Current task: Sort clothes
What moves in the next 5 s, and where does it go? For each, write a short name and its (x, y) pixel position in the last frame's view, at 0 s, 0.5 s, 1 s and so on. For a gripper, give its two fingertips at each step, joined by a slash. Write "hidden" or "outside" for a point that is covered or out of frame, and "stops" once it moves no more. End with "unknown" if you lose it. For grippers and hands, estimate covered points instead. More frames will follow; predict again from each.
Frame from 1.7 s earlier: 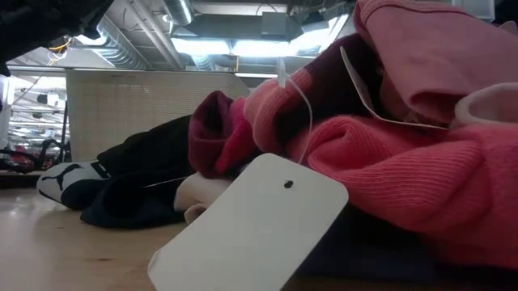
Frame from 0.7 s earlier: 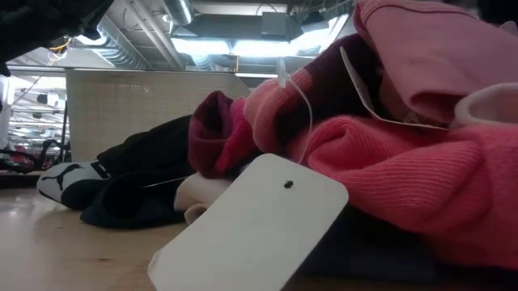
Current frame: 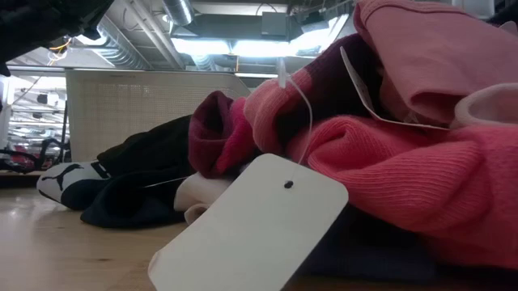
robot's right gripper: (490, 151)/(491, 151) (494, 175)/(496, 176) (501, 183)/(501, 183) (492, 165)/(491, 165) (437, 69)/(437, 70) outside (370, 3)/(372, 3) (363, 51)/(366, 51) (351, 71)/(361, 69) (317, 41)/(325, 48) (277, 56)/(283, 63)

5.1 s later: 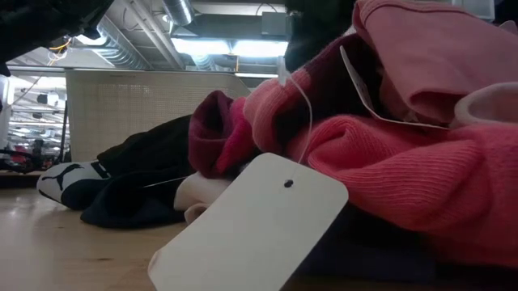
gray sock: hidden hidden hidden hidden hidden hidden hidden (291, 101) (305, 69) (313, 53) hidden
maroon sock with pink cuff: (312, 97) (312, 97) (437, 71) stops
coral knit sock: (421, 186) (421, 186) (465, 141) stops
robot's right gripper: (269, 69)/(275, 74) (264, 141)/(266, 139) (283, 122)/(279, 120) (251, 138)/(259, 129) (259, 172)/(268, 160) (261, 183)/(267, 176) (257, 160)/(257, 160) (267, 83)/(268, 83) (293, 20)/(293, 20) outside (300, 83)/(300, 83)

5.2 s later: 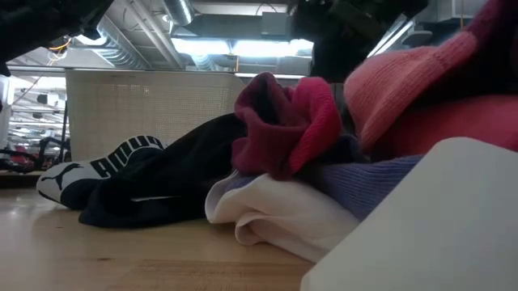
gray sock: hidden hidden hidden hidden hidden (321, 61) (339, 41) (358, 46) (362, 74) hidden hidden
robot's right gripper: (288, 100)/(288, 102) (309, 61)/(306, 74) (315, 108)/(309, 112) (311, 120)/(309, 121) (303, 111)/(303, 111) (300, 38)/(300, 38) outside (343, 4)/(343, 4) (347, 44)/(348, 44) (336, 47)/(344, 46) (304, 19)/(306, 32)

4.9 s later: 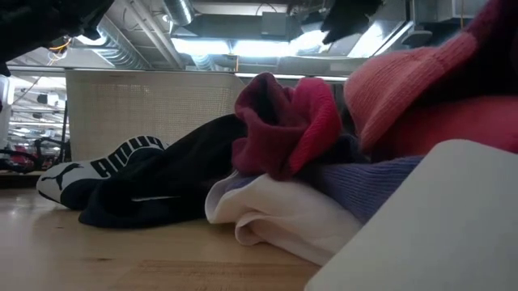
gray sock: hidden hidden hidden hidden hidden (283, 93) (297, 60) (328, 42) (358, 47) hidden hidden
robot's right gripper: (310, 23)/(313, 35) (282, 39)/(284, 49) (264, 110)/(264, 112) (261, 143)/(260, 142) (261, 142)/(261, 142) (270, 107)/(270, 107) (289, 28)/(289, 28) outside (350, 34)/(351, 34) (352, 59)/(360, 57) (337, 46)/(345, 51)

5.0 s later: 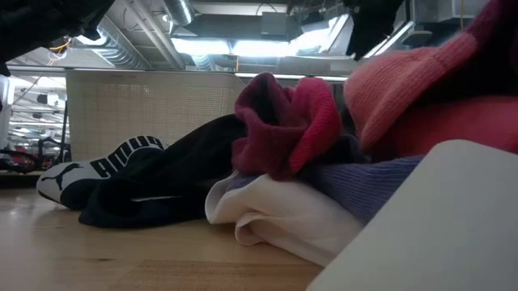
dark gray-green garment: (342, 115) (342, 115) (342, 115) (342, 115) (342, 108) (337, 85) (328, 55) (327, 45) (351, 46) (376, 47) (367, 58)
robot's right gripper: (337, 46)/(345, 51) outside/(324, 13) (350, 7)/(331, 30) (338, 87)/(320, 101) (332, 104)/(331, 104) (326, 57)/(325, 58) outside outside outside outside outside

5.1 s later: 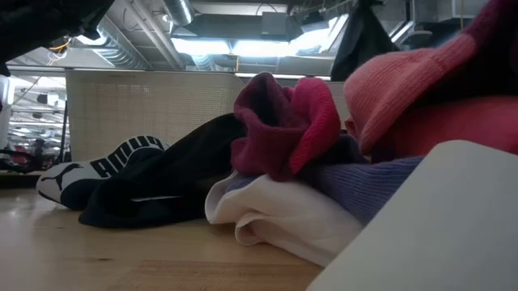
dark gray-green garment: (366, 61) (356, 97) hidden hidden hidden hidden hidden hidden hidden hidden hidden
robot's left gripper: outside outside outside outside outside outside (142, 15)/(142, 15) (192, 44)/(192, 43) (198, 73)/(198, 73) (205, 66)/(205, 65) (206, 63)/(206, 63)
robot's right gripper: (352, 4)/(352, 3) (343, 63)/(343, 63) (340, 91)/(344, 85) (331, 46)/(337, 43) outside outside/(396, 15) (378, 99)/(362, 103) (350, 129)/(336, 123) (309, 91)/(300, 95) (301, 139)/(290, 139) (291, 132)/(290, 131)

